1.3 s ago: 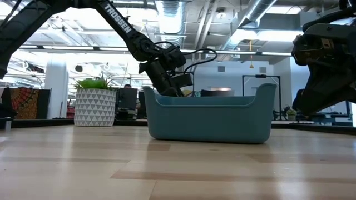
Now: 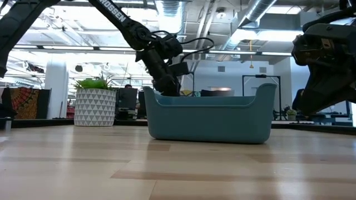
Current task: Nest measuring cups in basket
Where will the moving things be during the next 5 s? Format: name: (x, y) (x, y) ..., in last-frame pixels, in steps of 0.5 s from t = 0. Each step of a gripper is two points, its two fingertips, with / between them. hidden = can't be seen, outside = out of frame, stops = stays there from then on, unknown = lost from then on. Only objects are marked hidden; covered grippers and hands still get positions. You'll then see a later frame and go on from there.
robot's left gripper: (185, 108)/(184, 108) (178, 112)/(178, 111) (167, 117)/(165, 116) (167, 118)/(165, 119) (168, 119)/(166, 119) (171, 118)/(166, 120) (181, 115)/(176, 117) (179, 115)/(176, 116) (179, 115)/(176, 116) (182, 114)/(179, 115) (185, 112)/(183, 113)
robot's right gripper: (301, 109)/(305, 114) (285, 105)/(289, 109) (260, 99)/(264, 103) (261, 98)/(265, 103) (265, 97)/(269, 102) (265, 98)/(269, 102) (266, 98)/(269, 102) (259, 99)/(263, 103) (238, 95)/(242, 98) (239, 108)/(242, 111) (246, 116)/(248, 117)

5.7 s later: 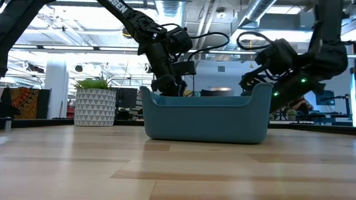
nested colorful measuring cups: hidden hidden hidden hidden (198, 95) (199, 87) (200, 79) (201, 72) (205, 74) (209, 75) (213, 87)
robot's left gripper: (186, 112)/(184, 113) (185, 112)/(183, 113) (186, 112)/(184, 113) (189, 106)/(187, 107) (192, 99)/(190, 100) (195, 97)/(193, 98) (195, 88)/(193, 91) (195, 77)/(193, 79) (198, 68)/(195, 69) (195, 72)/(193, 74) (199, 84)/(197, 88)
robot's right gripper: (229, 127)/(229, 127) (222, 117)/(223, 117) (222, 116)/(222, 116) (221, 114)/(221, 114) (221, 100)/(221, 100) (224, 99)/(224, 99) (224, 92)/(224, 92) (227, 73)/(227, 73) (238, 62)/(238, 63) (239, 85)/(239, 85) (248, 85)/(248, 86)

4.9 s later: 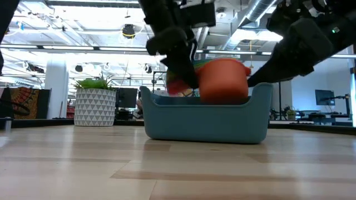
nested colorful measuring cups: (212, 82) (213, 107) (216, 109) stops
robot's left gripper: (199, 81)/(197, 84) (200, 85)/(198, 89) (198, 84)/(197, 88) (215, 70)/(216, 70) (167, 34)/(167, 34) (128, 34)/(128, 34) (108, 40)/(108, 40) (105, 53)/(105, 53) (100, 64)/(100, 64) (87, 51)/(87, 51) (87, 47)/(87, 47)
robot's right gripper: (247, 85)/(247, 85) (254, 91)/(254, 91) (262, 67)/(262, 68) (265, 35)/(265, 36) (253, 10)/(253, 10) (263, 23)/(263, 23) (272, 42)/(272, 43) (278, 60)/(278, 61) (278, 70)/(276, 72) (282, 34)/(279, 37) (279, 53)/(277, 56)

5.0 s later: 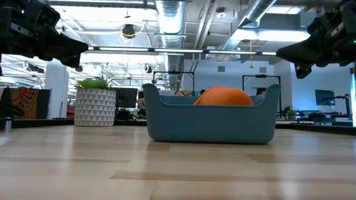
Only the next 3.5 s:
robot's left gripper: (87, 47)/(87, 47) (90, 56)/(90, 56) stops

